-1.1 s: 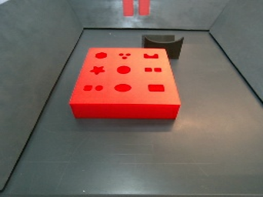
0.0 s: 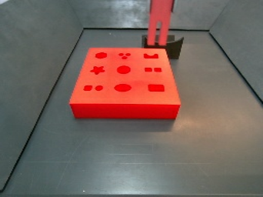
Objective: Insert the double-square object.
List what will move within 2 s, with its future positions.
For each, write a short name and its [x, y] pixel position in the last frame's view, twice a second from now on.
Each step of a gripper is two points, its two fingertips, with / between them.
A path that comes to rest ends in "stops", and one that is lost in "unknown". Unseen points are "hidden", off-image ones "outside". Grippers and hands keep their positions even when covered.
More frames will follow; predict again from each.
red double-square peg: [160, 19] [160, 36] [159, 46] [157, 56] [155, 67]
robot gripper: [150, 12]/[173, 12] [151, 33]/[173, 34] [149, 44]/[170, 44] [148, 55]/[168, 55] [147, 65]/[166, 66]

